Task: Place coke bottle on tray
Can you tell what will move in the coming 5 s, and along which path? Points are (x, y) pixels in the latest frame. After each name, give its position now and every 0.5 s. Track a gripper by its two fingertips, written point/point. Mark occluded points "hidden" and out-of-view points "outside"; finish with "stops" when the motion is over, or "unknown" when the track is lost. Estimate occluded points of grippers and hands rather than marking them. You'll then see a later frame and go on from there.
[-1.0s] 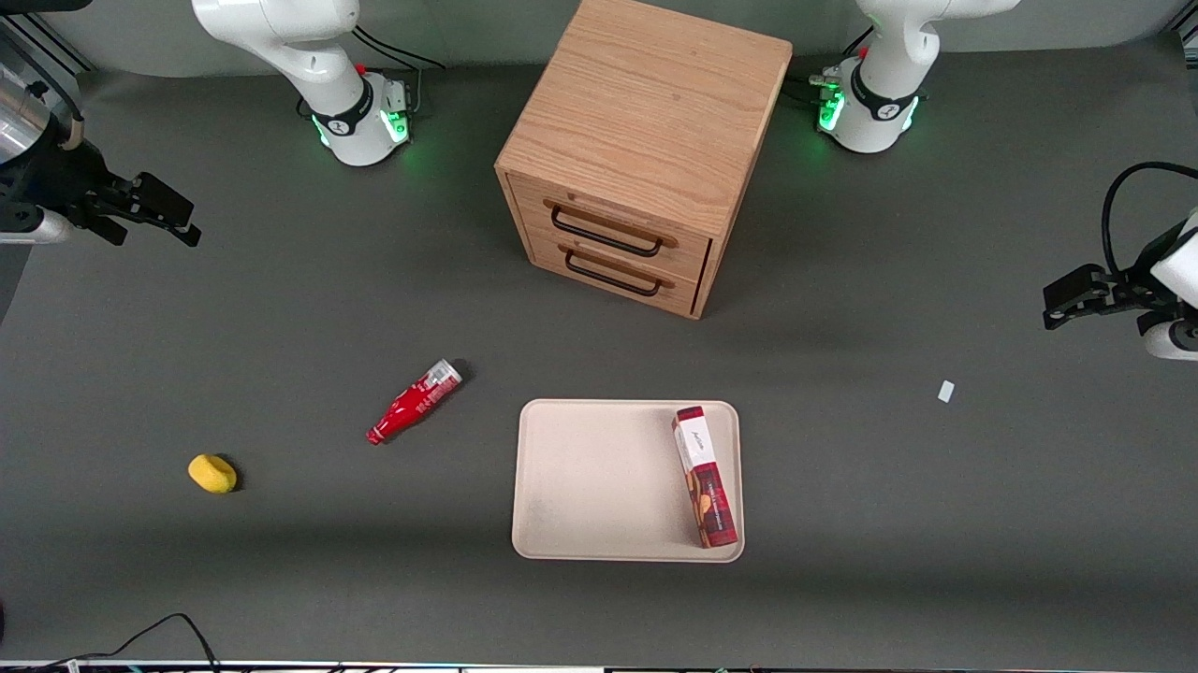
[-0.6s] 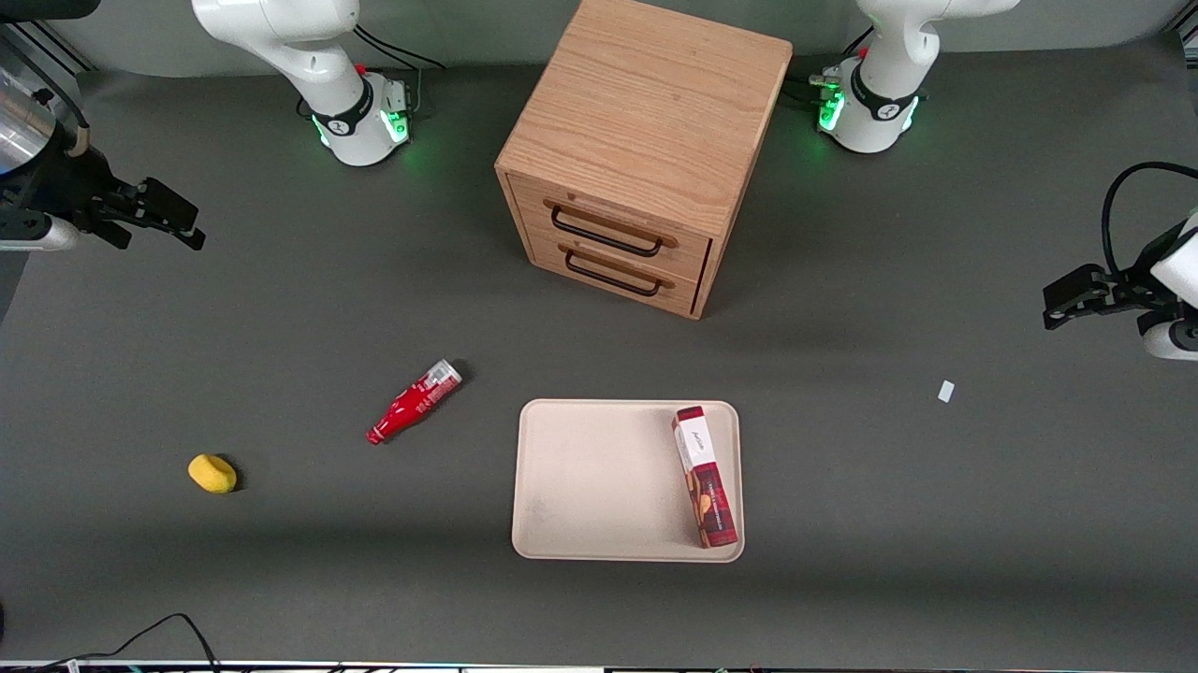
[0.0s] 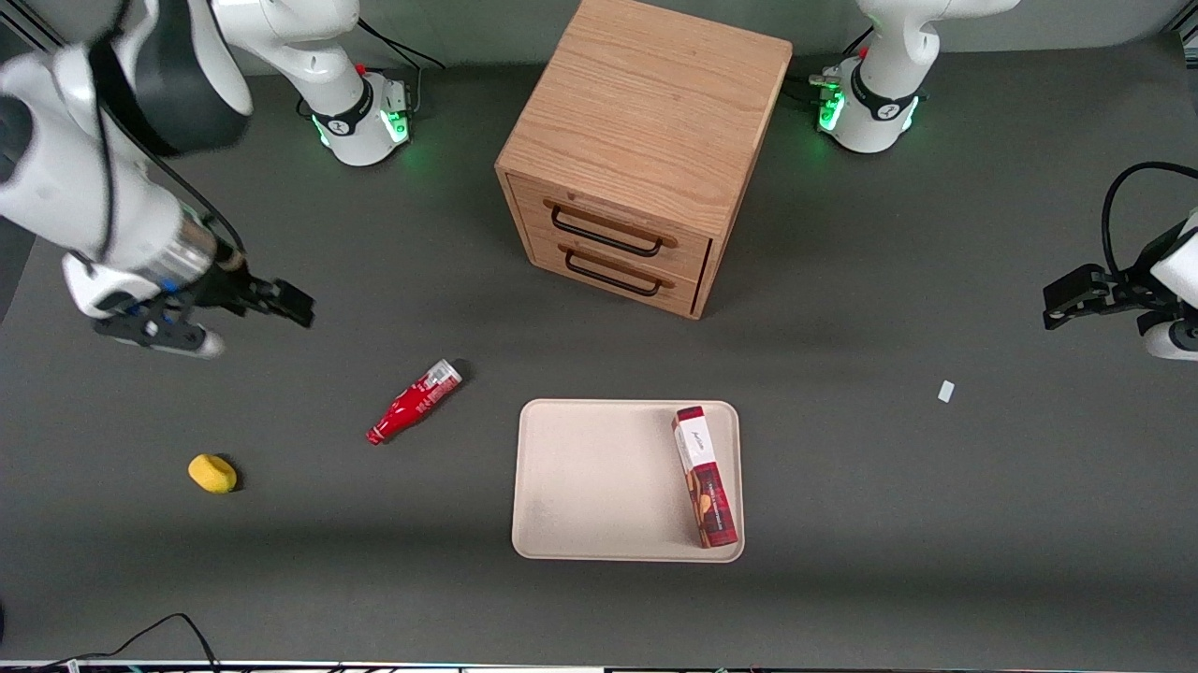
red coke bottle: (417, 400) (417, 400) (417, 400) (417, 401) (416, 406) (414, 427) (459, 439) (530, 462) (545, 471) (550, 473) (556, 473)
gripper: (243, 307)/(304, 317) (356, 355)/(397, 386) (400, 374)/(432, 408) (409, 379)/(436, 410) (416, 391)/(432, 410) (408, 412)/(430, 431) (440, 426)/(475, 431) (515, 453)/(546, 449) (532, 464)/(560, 460) (521, 469)/(567, 464) (446, 475)/(501, 474)

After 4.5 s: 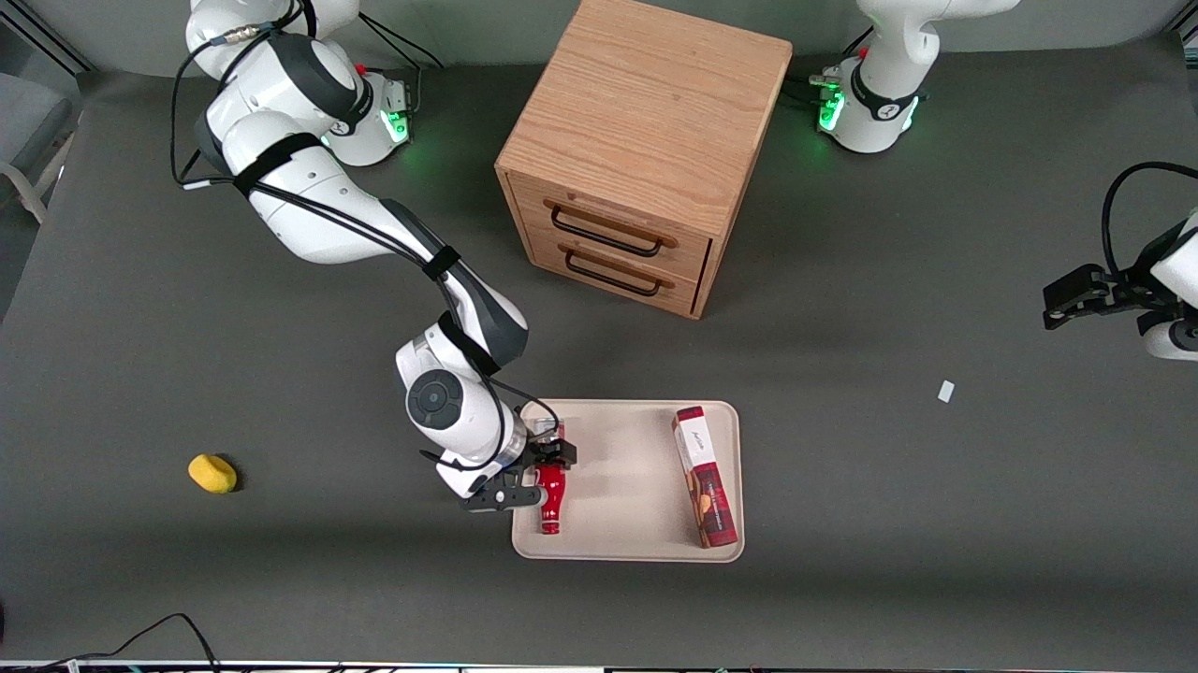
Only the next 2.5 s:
gripper: (520, 470)/(567, 465) (441, 473)/(496, 473) (308, 416)/(373, 421) (156, 317)/(219, 327) (134, 295)/(200, 300) (139, 279)/(207, 282)

